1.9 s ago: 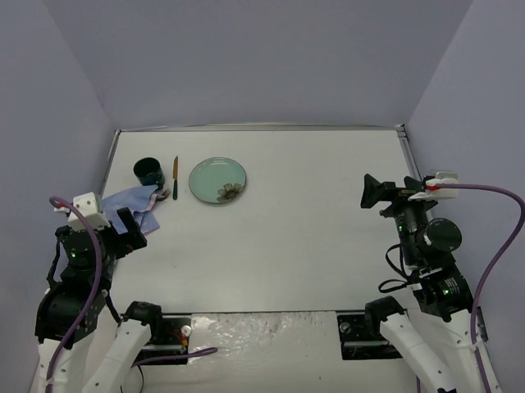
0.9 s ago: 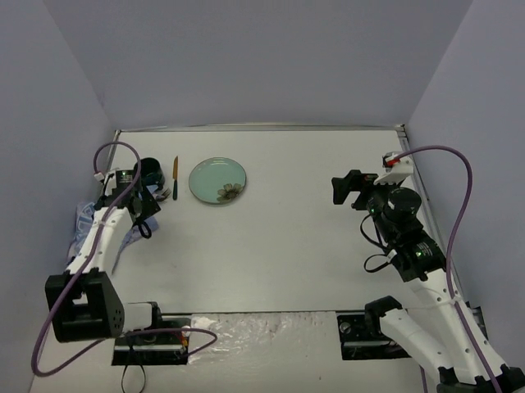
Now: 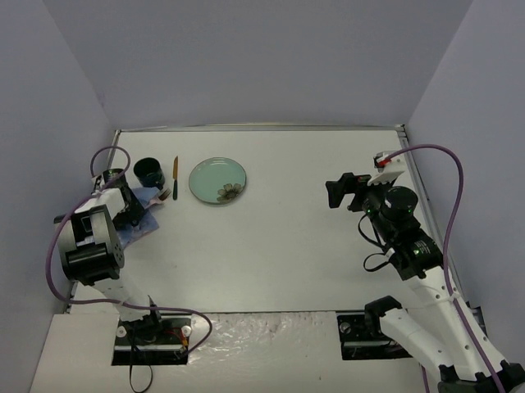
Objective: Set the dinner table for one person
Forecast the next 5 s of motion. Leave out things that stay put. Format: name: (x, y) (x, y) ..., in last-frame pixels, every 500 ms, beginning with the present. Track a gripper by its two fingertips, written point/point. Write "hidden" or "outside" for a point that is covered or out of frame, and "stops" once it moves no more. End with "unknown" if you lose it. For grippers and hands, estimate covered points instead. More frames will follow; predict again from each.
blue Elsa cloth placemat: (117, 222) (119, 228) (153, 202) (244, 172) (307, 187) (305, 210) (286, 214) (283, 211) stops
robot's left gripper: (125, 228)/(136, 221) (125, 229)/(125, 229) (131, 186)/(131, 186) (245, 150)/(245, 150) (305, 151)/(305, 151) (313, 176)/(314, 176) (261, 185)/(284, 184) (233, 164)/(261, 167) (191, 207)/(220, 210) (190, 208)/(220, 209) (198, 207)/(227, 210)
robot's right gripper: (328, 183)/(358, 180) (328, 183)/(357, 180) (324, 185)/(353, 181) (332, 178)/(363, 176) (354, 178)/(388, 179) (353, 178)/(387, 181) (330, 191)/(361, 195) (287, 237)/(314, 236) (269, 256)/(292, 254) (272, 256)/(289, 256) (285, 257)/(285, 257)

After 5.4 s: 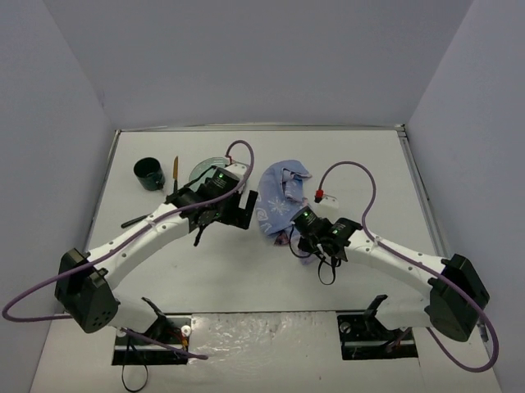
blue Elsa cloth placemat: (285, 208) (290, 208) (290, 208) (290, 209) (287, 194) (283, 178) (276, 174) (275, 176) (279, 187) (297, 206) (315, 224)
robot's left gripper: (220, 210)/(247, 219) (268, 209)/(287, 223) (283, 216)/(299, 228) (290, 223)/(298, 229) (280, 202)/(280, 202) (214, 118)/(214, 118) (179, 95)/(179, 95) (172, 105)/(172, 105) (144, 121)/(144, 121) (232, 138)/(232, 138) (270, 158)/(270, 158)
robot's right gripper: (305, 245)/(305, 245) (312, 247)/(312, 247) (314, 248)/(314, 248) (314, 247)/(314, 247) (318, 239)/(318, 239) (365, 175)/(365, 175) (384, 167)/(384, 167) (399, 163)/(399, 163) (410, 181)/(410, 181) (393, 208)/(393, 208) (405, 214)/(405, 214)

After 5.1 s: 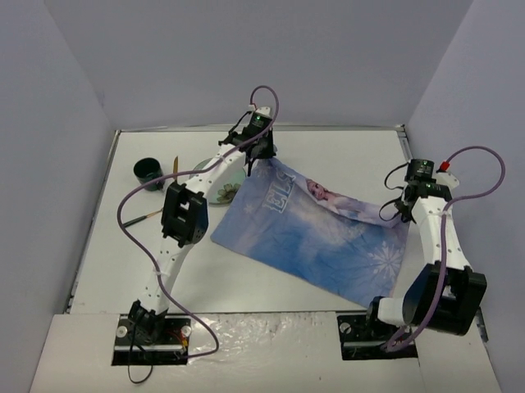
robot's left gripper: (272, 153)/(272, 153) (274, 159)/(275, 159) (270, 146)/(291, 146) (248, 175)/(269, 174) (252, 212)/(264, 212) (252, 210)/(263, 211) (252, 210)/(263, 210) (252, 210)/(263, 210) (252, 209)/(263, 210) (252, 207)/(263, 207) (250, 205)/(262, 205)
robot's right gripper: (407, 215)/(407, 215) (419, 209)/(419, 210) (408, 187)/(418, 197) (328, 175)/(343, 178) (303, 196)/(316, 196) (319, 175)/(332, 177) (336, 163)/(351, 165) (339, 194)/(353, 200) (372, 180)/(385, 188) (350, 168)/(366, 173) (300, 160)/(317, 158)

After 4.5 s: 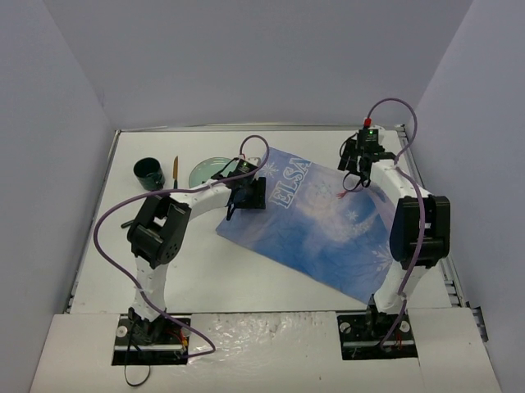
robot's left gripper: (252, 207)/(263, 207) (249, 205)/(261, 205) (234, 217)/(246, 217) (237, 213)/(248, 213) (241, 205)/(252, 205) (241, 199)/(253, 199) (246, 200)/(264, 200) (251, 202)/(272, 204) (249, 200)/(270, 202) (245, 198)/(267, 201) (235, 171)/(260, 168)
robot's right gripper: (346, 168)/(363, 172) (298, 159)/(315, 157) (286, 167)/(301, 162) (306, 161)/(322, 158) (319, 158)/(335, 156) (323, 156)/(339, 154) (328, 136)/(353, 139) (355, 198)/(378, 212) (357, 214)/(379, 229) (364, 197)/(386, 215) (374, 159)/(399, 175)

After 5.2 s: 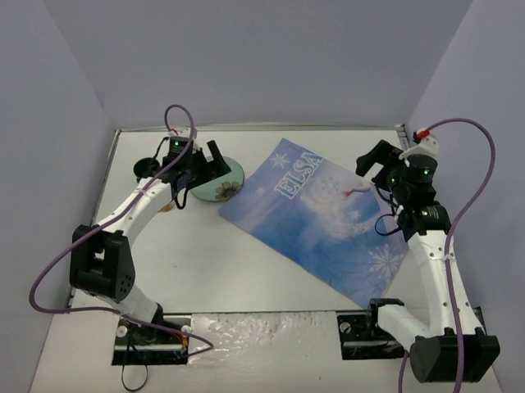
green plate with flower: (215, 179) (215, 179) (215, 178) (219, 177) (222, 177) (250, 172) (329, 195) (329, 203) (329, 208) stops
robot's left gripper: (208, 180)/(231, 171) (184, 204)/(200, 187) (194, 197)/(204, 185) (202, 190)/(205, 187) (203, 186)/(203, 186) (236, 174)/(236, 174) (307, 195)/(308, 195) (307, 201)/(307, 201) (308, 206)/(308, 206) (305, 208)/(312, 203) (264, 197)/(286, 191)
robot's right gripper: (359, 160)/(385, 172) (326, 174)/(351, 176) (324, 180)/(349, 180) (325, 180)/(351, 179) (325, 181)/(351, 180) (326, 181)/(352, 180) (328, 182)/(355, 180) (330, 183)/(357, 180) (330, 184)/(356, 181) stops

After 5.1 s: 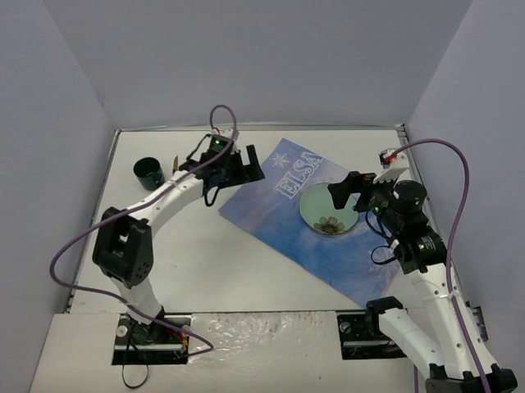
dark green mug: (149, 174) (149, 174) (149, 174) (150, 173) (151, 170) (172, 166) (217, 163) (259, 170) (262, 174) (264, 179) (267, 184)
robot's left gripper: (240, 182)/(264, 176) (119, 163)/(142, 152) (125, 171)/(143, 165) (132, 168)/(143, 165) (139, 172)/(141, 171) (144, 173)/(145, 173) (214, 166)/(215, 166) (249, 166)/(249, 166) (252, 171)/(253, 171) (253, 170)/(254, 171) (247, 167)/(259, 170)
robot's right gripper: (331, 186)/(359, 183) (327, 190)/(355, 188) (327, 191)/(355, 188) (325, 191)/(352, 188) (321, 193)/(347, 189) (315, 193)/(341, 187) (283, 192)/(306, 179) (263, 196)/(283, 182) (271, 188)/(279, 182) (273, 185)/(275, 184) (282, 197)/(285, 196)

